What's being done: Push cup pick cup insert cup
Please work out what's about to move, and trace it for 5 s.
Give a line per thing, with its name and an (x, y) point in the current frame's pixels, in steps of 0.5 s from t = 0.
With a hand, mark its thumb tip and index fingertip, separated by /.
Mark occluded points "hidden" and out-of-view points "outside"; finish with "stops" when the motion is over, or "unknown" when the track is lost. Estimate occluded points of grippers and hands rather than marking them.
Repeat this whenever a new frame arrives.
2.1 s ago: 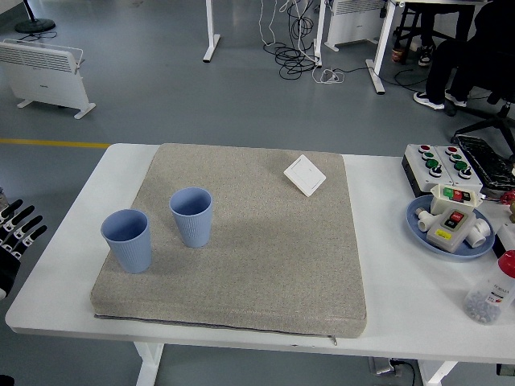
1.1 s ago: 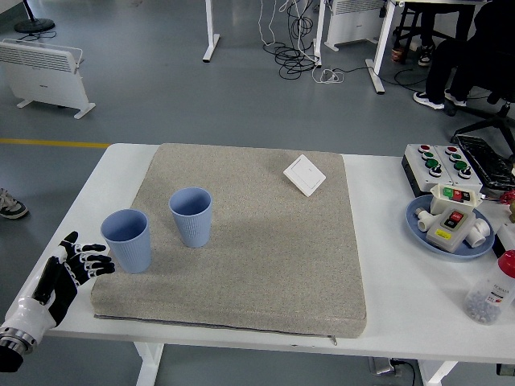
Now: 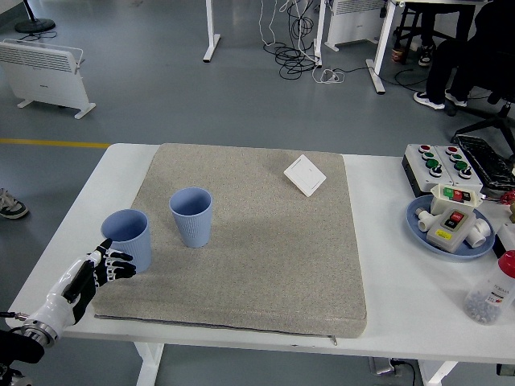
blue ribbed cup: (127, 240) (128, 240) (129, 238) (130, 234) (130, 229) (132, 225) (133, 220) (136, 214) (138, 209) stops
black and white robot hand: (109, 240)/(131, 258) (123, 243)/(141, 261) (129, 243)/(145, 262) (134, 242)/(147, 261) (137, 237)/(150, 257) (142, 234)/(154, 252) (144, 229)/(153, 246) (153, 224)/(159, 240) (165, 222)/(167, 238) (163, 214)/(167, 230) (145, 191)/(150, 206)

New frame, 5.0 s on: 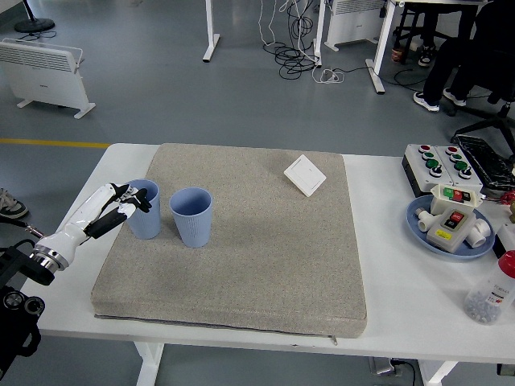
blue ribbed cup: (192, 216) (192, 216) (192, 216) (192, 216) (191, 217) (191, 220) (193, 221) (203, 215) (183, 179) (142, 148) (133, 162)
black and white robot hand: (145, 191)/(150, 206) (184, 153)/(186, 165) (213, 210)/(206, 175) (213, 227)/(212, 174) (210, 233)/(215, 183) (201, 232)/(213, 191) (204, 233)/(213, 198) (213, 228)/(223, 193) (194, 192)/(204, 156) (156, 159)/(160, 121) (148, 172)/(152, 136)

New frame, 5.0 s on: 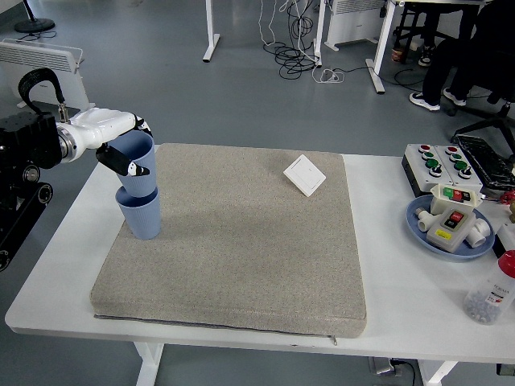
blue ribbed cup: (133, 162) (132, 167) (134, 176) (135, 186) (137, 202) stops
black and white robot hand: (148, 172)/(152, 136) (148, 177)/(151, 142) (149, 184)/(152, 150) (149, 190)/(152, 154) (149, 185)/(147, 140) (142, 144)/(128, 108) (63, 135)/(79, 135) (36, 153)/(65, 153) (40, 164)/(69, 163) (44, 167)/(71, 166) (46, 169)/(71, 168)

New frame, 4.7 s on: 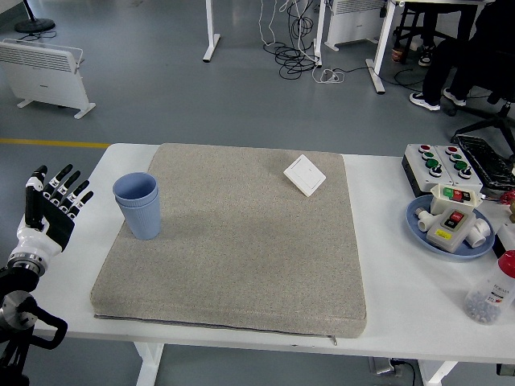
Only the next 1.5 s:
black and white robot hand: (45, 167)/(71, 166) (46, 170)/(72, 169) (48, 172)/(74, 171) (52, 176)/(77, 175)

